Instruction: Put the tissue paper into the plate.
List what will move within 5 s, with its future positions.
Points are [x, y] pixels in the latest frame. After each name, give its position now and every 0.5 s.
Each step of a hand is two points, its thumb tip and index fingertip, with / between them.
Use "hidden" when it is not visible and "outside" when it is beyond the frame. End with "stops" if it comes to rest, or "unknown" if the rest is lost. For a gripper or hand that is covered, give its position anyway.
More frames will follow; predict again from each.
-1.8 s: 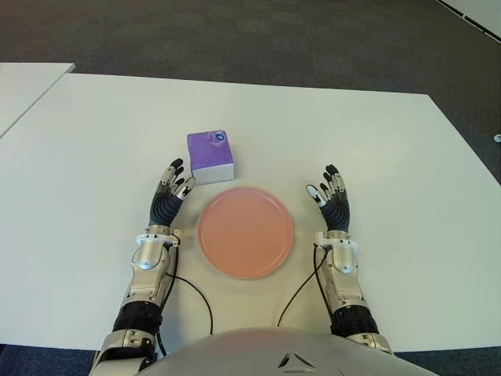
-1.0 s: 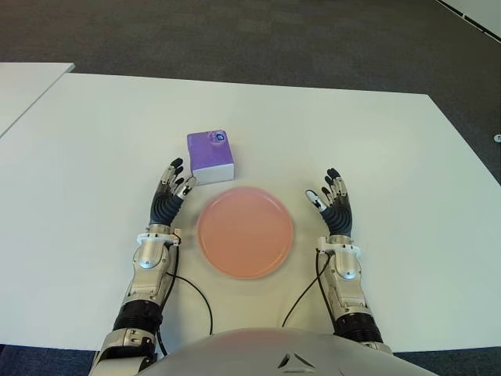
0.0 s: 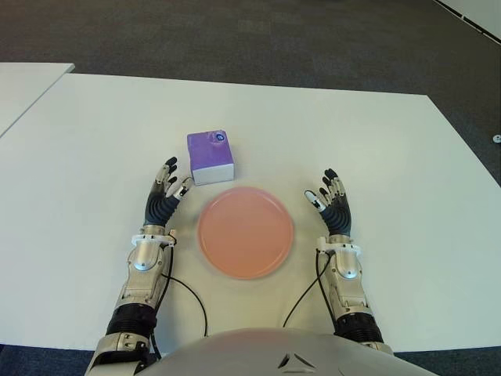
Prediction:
left robot hand: [190, 179]/[175, 158] [181, 149]/[158, 111] [183, 135]/[159, 88] [201, 145]/[188, 100] [212, 161]/[208, 121] [215, 171]/[215, 135] [214, 173]/[215, 136] [213, 174]/[214, 135] [211, 174]/[213, 134] [212, 174]/[214, 133] [215, 176]/[219, 135]

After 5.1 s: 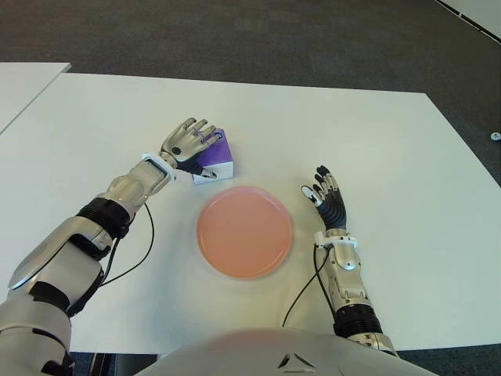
right robot hand: [303, 187]/[321, 167] [302, 191]/[322, 169] [302, 193]/[321, 171] [301, 196]/[320, 172] stops

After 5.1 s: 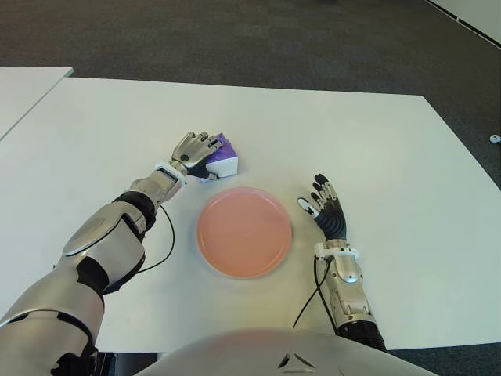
purple tissue pack: [214, 157] [211, 146] [214, 106] [238, 129] [248, 150] [252, 184] [253, 207] [249, 207] [249, 214] [249, 221] [248, 226]
left robot hand: [218, 178]/[222, 144] [212, 165]/[215, 132] [218, 131]/[218, 89] [239, 162]/[241, 110] [241, 185]/[250, 127] [244, 214]/[257, 163] [244, 232]/[260, 188] [242, 230]/[258, 188] [241, 237]/[261, 195] [241, 247]/[266, 201] [241, 255]/[271, 206]

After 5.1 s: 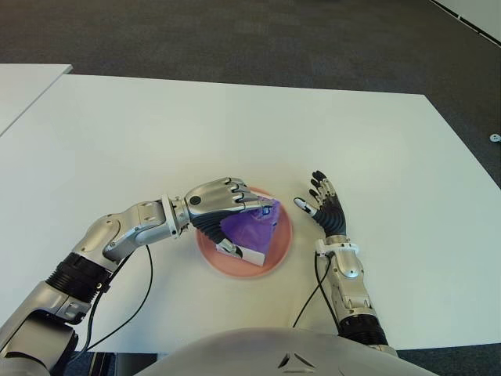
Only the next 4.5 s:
left robot hand: [242, 256]/[272, 205] [241, 255]/[271, 203] [241, 254]/[270, 201] [234, 232]/[256, 177] [213, 203]/[223, 154] [191, 173]/[191, 132] [182, 159]/[173, 126] [192, 172]/[180, 147] [199, 174]/[186, 151] [202, 173]/[189, 152]

